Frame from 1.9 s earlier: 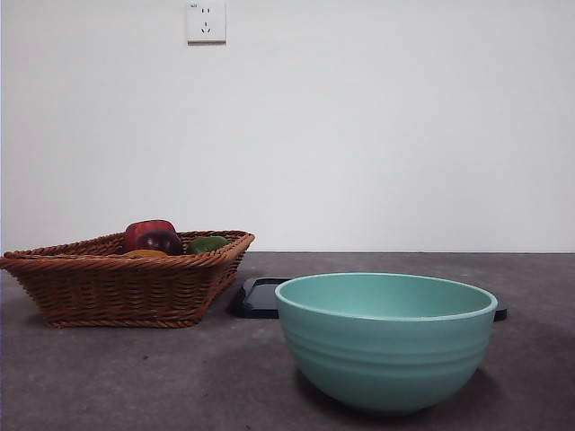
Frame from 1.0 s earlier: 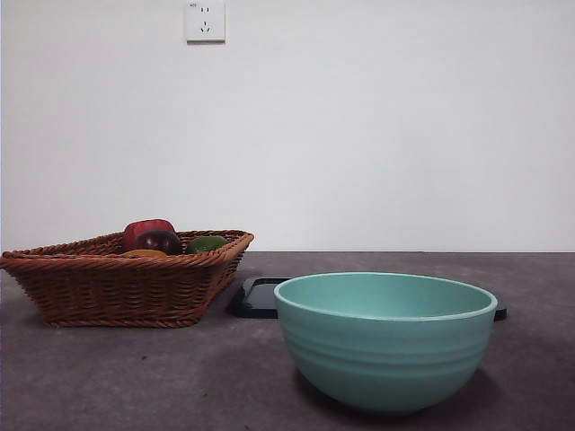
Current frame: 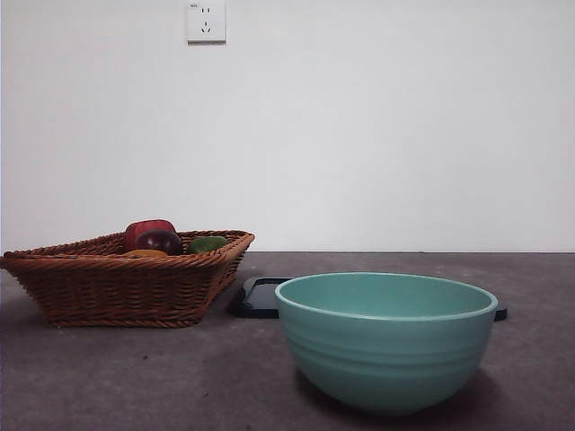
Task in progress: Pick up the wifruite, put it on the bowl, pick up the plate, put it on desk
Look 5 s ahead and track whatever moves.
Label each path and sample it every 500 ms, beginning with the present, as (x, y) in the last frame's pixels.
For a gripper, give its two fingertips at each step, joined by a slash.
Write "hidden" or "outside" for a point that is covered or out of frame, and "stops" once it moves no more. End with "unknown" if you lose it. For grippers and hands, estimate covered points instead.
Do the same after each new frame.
orange fruit: (145, 273) (145, 273) (145, 273) (145, 273) (145, 273) (145, 273) (145, 273) (145, 273) (145, 273) (121, 265) (125, 138)
left gripper: outside (68, 31)/(79, 22) (77, 2)/(87, 3) outside outside (6, 61)/(98, 1) (59, 139)/(147, 105) (111, 244)/(189, 236) (111, 289)/(180, 284) (104, 274)/(151, 277) (101, 135)/(163, 145)

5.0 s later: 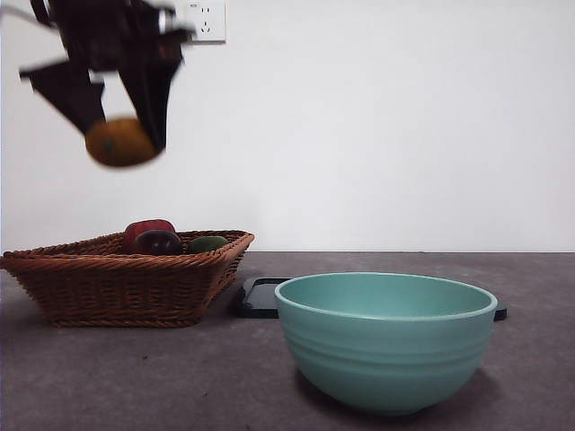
orange fruit: (123, 142) (167, 43) (287, 90) (369, 263) (381, 331) (379, 337) (387, 344) stops
left gripper: (101, 139)/(161, 149) (121, 42)/(216, 49) (241, 99)/(342, 96) (331, 267)/(427, 279) (342, 339)/(433, 351) (325, 336)/(455, 344) (332, 238)/(468, 224) outside outside outside outside

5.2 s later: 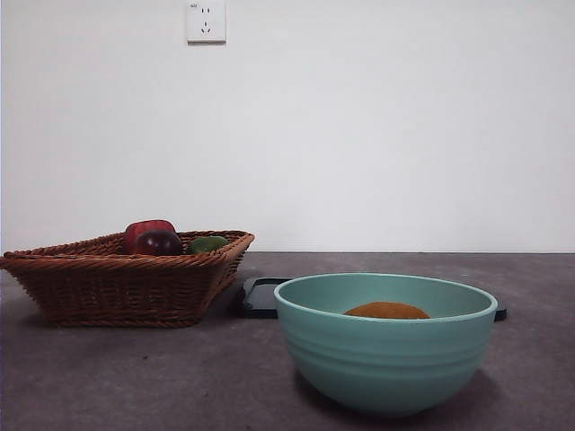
orange fruit: (387, 344) (387, 344) (386, 344) (380, 338) (380, 309) (363, 248) (339, 270) hidden hidden hidden hidden
teal bowl: (385, 342) (385, 342) (385, 342) (386, 339) (384, 312) (364, 246) (340, 270) stops
right gripper: outside (443, 188)/(557, 233) (441, 311)/(545, 319) (449, 330)/(500, 335) (448, 295)/(462, 297) (414, 235)/(422, 238) (384, 238)/(402, 242) (386, 108)/(457, 114) outside outside outside

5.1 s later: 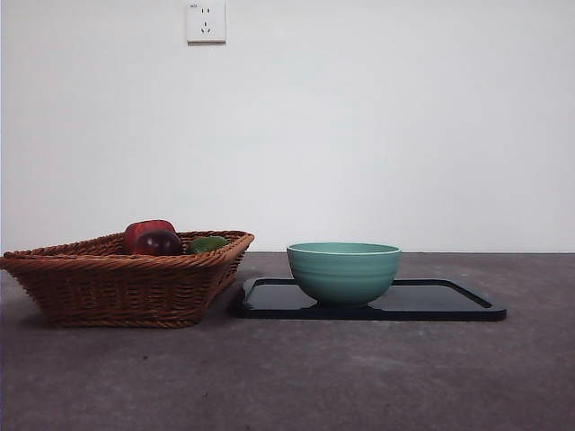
orange fruit: hidden hidden hidden hidden hidden hidden hidden hidden hidden (333, 183) (313, 111)
left gripper: outside outside outside (255, 108)/(348, 85) (290, 175)/(370, 170) (306, 229)/(384, 229) (310, 255)/(388, 256) (312, 266)/(388, 268) (318, 281)/(373, 283) (317, 224)/(365, 226) (291, 115)/(345, 116)

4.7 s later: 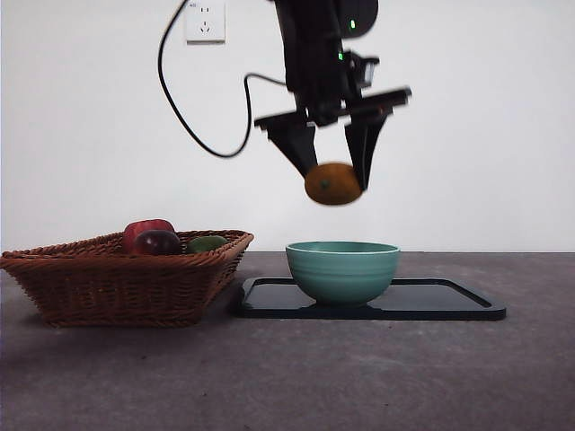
orange fruit: (333, 183) (298, 68) (141, 68) (100, 141) (137, 242) (150, 272) stops
left gripper: (314, 187)/(364, 189) (274, 72)/(330, 72) (115, 69)/(183, 82) (76, 141)/(142, 153) (113, 244)/(169, 247) (113, 276)/(181, 275) (99, 160)/(184, 149) outside outside outside outside

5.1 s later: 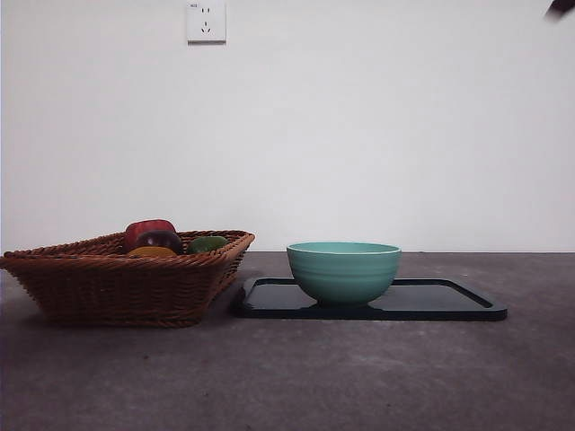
teal bowl: (343, 272) (343, 272) (343, 272) (343, 272) (357, 231) (351, 168) (350, 189) (378, 301) (384, 341) stops
right gripper: (476, 0)/(552, 16) (352, 168)/(460, 215) (360, 219)/(439, 254) (383, 252)/(415, 266) (407, 221)/(416, 223) (408, 150)/(416, 149) (416, 167)/(427, 166) (443, 276)/(457, 275) (443, 320)/(457, 322) (403, 202)/(511, 213) outside

